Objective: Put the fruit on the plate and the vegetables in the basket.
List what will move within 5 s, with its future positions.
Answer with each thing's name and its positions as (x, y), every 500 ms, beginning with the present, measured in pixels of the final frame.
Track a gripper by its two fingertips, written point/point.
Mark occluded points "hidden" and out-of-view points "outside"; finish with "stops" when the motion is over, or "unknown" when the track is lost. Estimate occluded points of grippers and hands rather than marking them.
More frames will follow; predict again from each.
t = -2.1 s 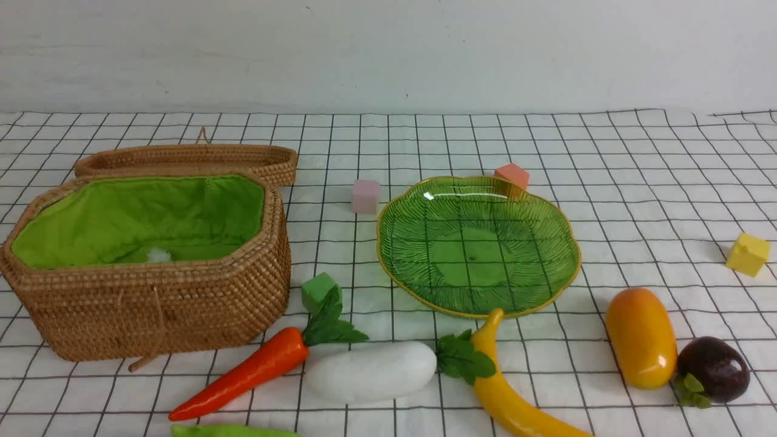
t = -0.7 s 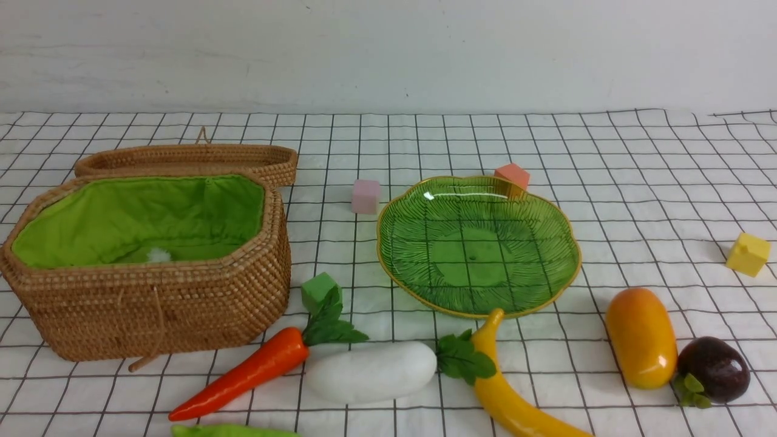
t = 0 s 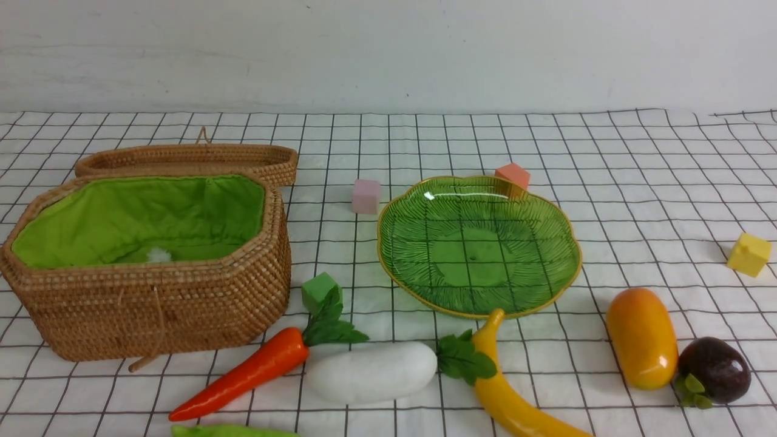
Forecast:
yellow banana: (512, 399) (512, 399) (512, 399) (512, 399) (534, 404) (535, 376) (483, 305) (433, 239) stops
orange mango: (641, 337) (641, 337) (641, 337) (641, 337) (641, 337) (641, 337) (641, 337) (641, 337) (639, 337) (638, 337) (645, 239)
robot's right gripper: outside outside outside (567, 414)/(597, 392) outside (578, 405)/(601, 380) (409, 228)/(434, 225) (401, 251)/(450, 254) (623, 207)/(679, 207) (602, 333)/(656, 334) (609, 250)/(664, 249)

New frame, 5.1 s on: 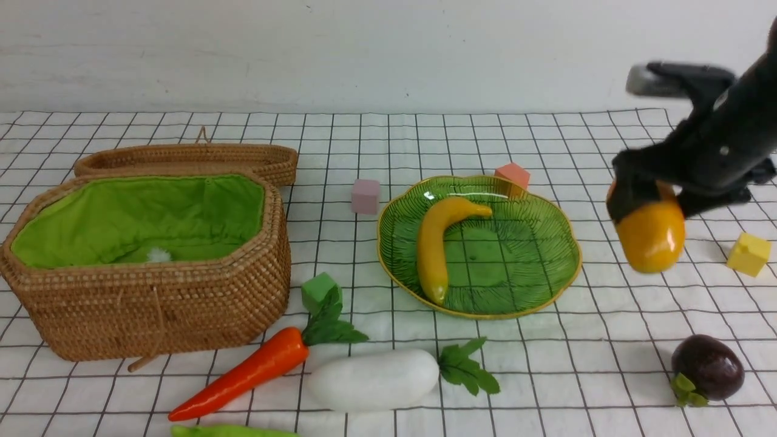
orange mango: (646, 223) (623, 193) (522, 231) (530, 249) (495, 249) (495, 274) stops
dark purple mangosteen: (707, 369) (704, 369) (699, 368) (699, 368) (699, 366) (703, 358) (696, 339) (692, 324) (681, 326) (664, 340) (663, 340)
robot's right gripper: (614, 208)/(670, 209) (608, 170)/(664, 176) (476, 227)/(521, 235) (566, 204)/(624, 213) (710, 263)/outside (668, 372)/(729, 398) (667, 339)/(726, 361) (670, 309)/(722, 328) (672, 313)/(720, 330) (590, 192)/(590, 192) (526, 238)/(546, 240)

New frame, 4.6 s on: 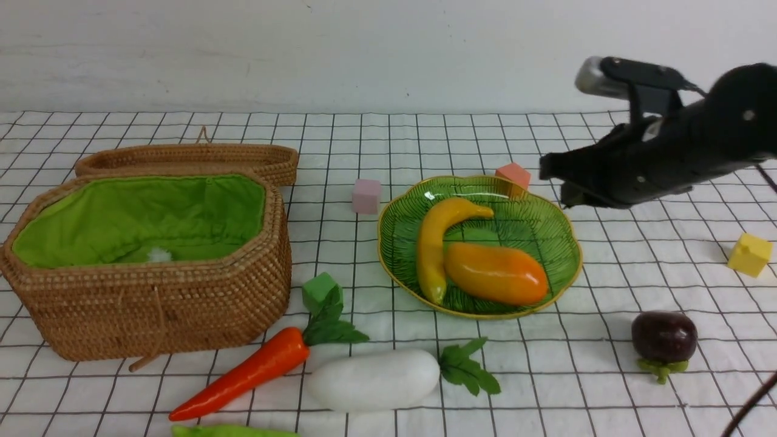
dark purple mangosteen: (664, 340) (663, 340) (662, 340) (654, 307) (595, 237) (538, 225) (528, 234) stops
robot's right gripper: (564, 197)/(564, 197) (521, 241)/(554, 244) (639, 282)/(706, 290) (628, 330)/(684, 339) (562, 193)/(609, 202) (517, 223)/(563, 236) (620, 148)/(665, 141) outside outside outside outside

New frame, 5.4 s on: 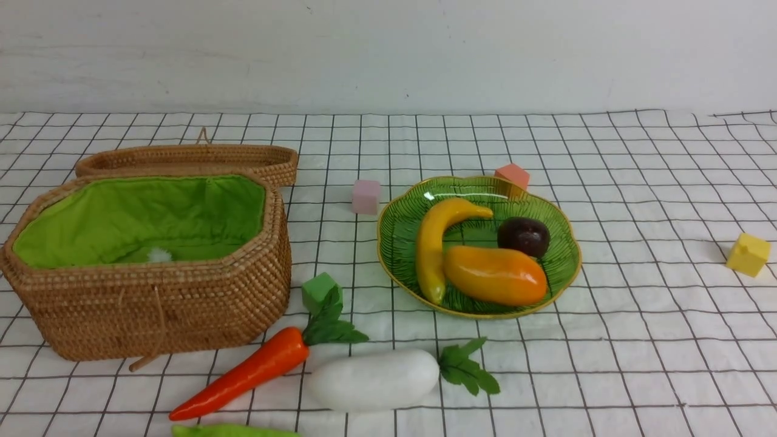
green cucumber: (231, 435) (231, 435) (231, 435) (231, 435) hidden hidden (217, 341) (202, 309) (186, 276) hidden hidden
robot's left gripper: outside outside outside (129, 435)/(166, 414) outside/(266, 421) outside (121, 211)/(166, 166) (96, 216)/(128, 177) (67, 192)/(132, 149) (212, 282)/(253, 306) (220, 365)/(251, 414)

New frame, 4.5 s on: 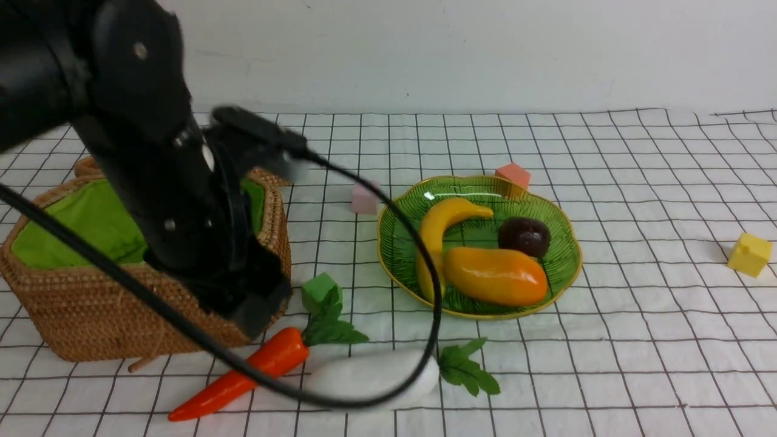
orange carrot with leaves: (265, 364) (263, 367) (261, 369) (213, 275) (144, 150) (163, 247) hidden hidden hidden hidden hidden
white radish with leaves: (392, 378) (392, 378) (392, 378) (392, 378) (392, 378) (392, 378) (392, 378) (394, 372) (277, 254) (188, 203) (161, 247)
robot's left gripper: (216, 296)/(253, 323) (221, 364)/(253, 415) (246, 368)/(271, 410) (198, 315)/(215, 340) (56, 105)/(86, 130) (81, 170)/(126, 219) (263, 254)/(312, 299) (373, 347)/(400, 398) (338, 347)/(358, 393) (99, 173)/(134, 208) (122, 204)/(170, 244)

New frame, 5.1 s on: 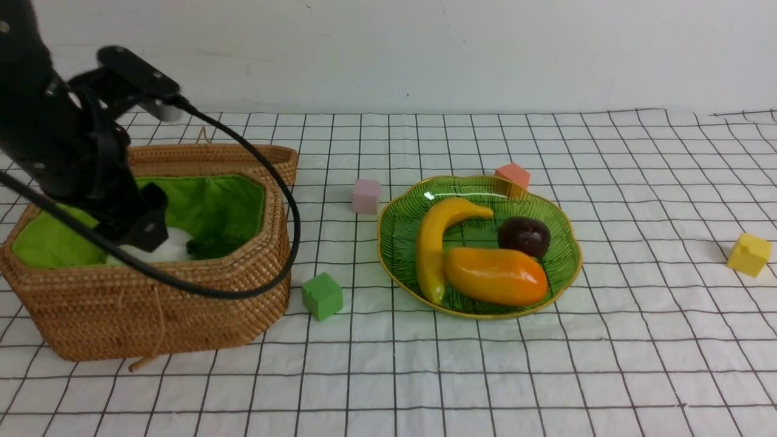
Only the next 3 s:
robot's left gripper: (106, 198)/(154, 239) outside outside outside outside stops

